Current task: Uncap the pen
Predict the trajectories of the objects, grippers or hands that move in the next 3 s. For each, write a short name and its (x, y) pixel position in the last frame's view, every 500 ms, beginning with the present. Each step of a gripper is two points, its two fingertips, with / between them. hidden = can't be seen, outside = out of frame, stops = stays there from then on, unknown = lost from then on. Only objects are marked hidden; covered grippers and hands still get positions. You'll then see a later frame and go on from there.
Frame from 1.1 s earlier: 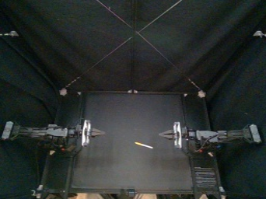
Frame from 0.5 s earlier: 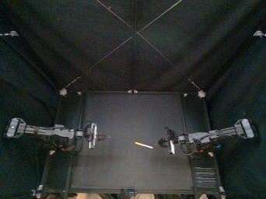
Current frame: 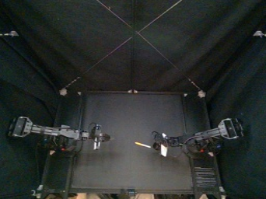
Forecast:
white pen with yellow cap: (144, 145) (144, 145) (142, 145) (140, 145) (136, 142) (133, 138) (132, 138)
robot's left gripper: (112, 140)/(112, 140) (115, 139)/(114, 142) (117, 137)/(115, 146) (117, 137)/(116, 145) (124, 135)/(124, 143) (125, 135)/(125, 143) (125, 133)/(126, 141)
robot's right gripper: (156, 151)/(156, 151) (153, 153)/(154, 146) (153, 152)/(154, 146) (153, 151)/(154, 148) (144, 146)/(144, 143) (142, 143)/(142, 140) (140, 142)/(141, 140)

